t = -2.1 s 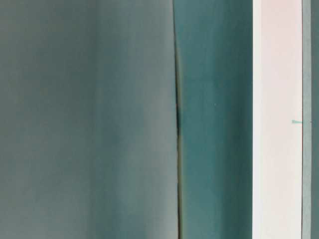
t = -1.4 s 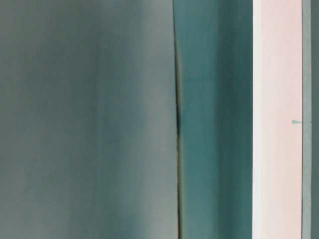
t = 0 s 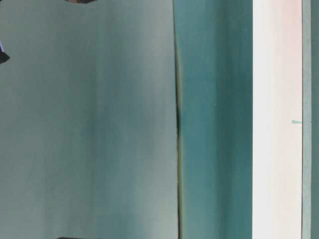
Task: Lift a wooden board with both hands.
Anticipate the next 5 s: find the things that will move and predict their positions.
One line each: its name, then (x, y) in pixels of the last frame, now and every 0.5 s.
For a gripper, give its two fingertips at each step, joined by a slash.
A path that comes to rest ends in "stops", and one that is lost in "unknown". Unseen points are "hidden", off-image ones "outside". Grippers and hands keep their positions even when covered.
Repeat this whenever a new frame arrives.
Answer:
white wooden board: (278, 122) (278, 122) (278, 122) (278, 122) (278, 122) (276, 122) (274, 121) (258, 122) (217, 122) (142, 120) (75, 117)
right gripper: outside outside (222, 5)/(242, 0) (247, 7)/(268, 0) (273, 10)/(293, 0) (281, 7)/(296, 0) (287, 2)/(294, 0) (271, 1)/(278, 0) (231, 0)/(238, 0) (152, 0)/(160, 0) outside
left gripper: outside outside (225, 238)/(244, 238) (248, 238)/(268, 238) (271, 238)/(292, 238) (275, 238)/(297, 238) outside outside outside outside outside

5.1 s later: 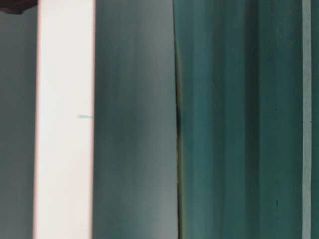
white wooden board: (64, 117) hidden hidden hidden hidden hidden hidden hidden hidden (215, 125) (246, 123)
right gripper: outside outside outside outside outside outside outside outside outside (231, 4)/(238, 0) (262, 4)/(270, 0)
left gripper: outside outside outside outside outside outside outside outside outside (229, 238)/(237, 238) (260, 238)/(267, 238)

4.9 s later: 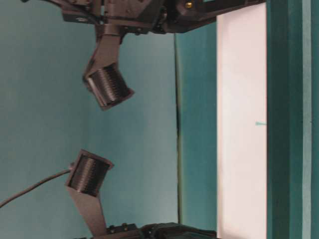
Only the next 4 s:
white wooden board: (242, 123) (260, 123) (273, 122) (275, 122) stops
right gripper: (258, 4)/(266, 0) (275, 4)/(283, 0) (286, 3)/(294, 0) (290, 3)/(297, 0) (291, 3)/(299, 0) (289, 4)/(300, 0) (279, 7)/(301, 0) (235, 17)/(259, 4) (102, 21)/(103, 6)
left gripper: (255, 238)/(263, 238) (273, 238)/(281, 238) (285, 238)/(293, 238) (288, 238)/(295, 238) (288, 238)/(297, 238) (286, 238)/(298, 238) (278, 238)/(299, 238) (224, 234)/(247, 238) (106, 233)/(107, 238)

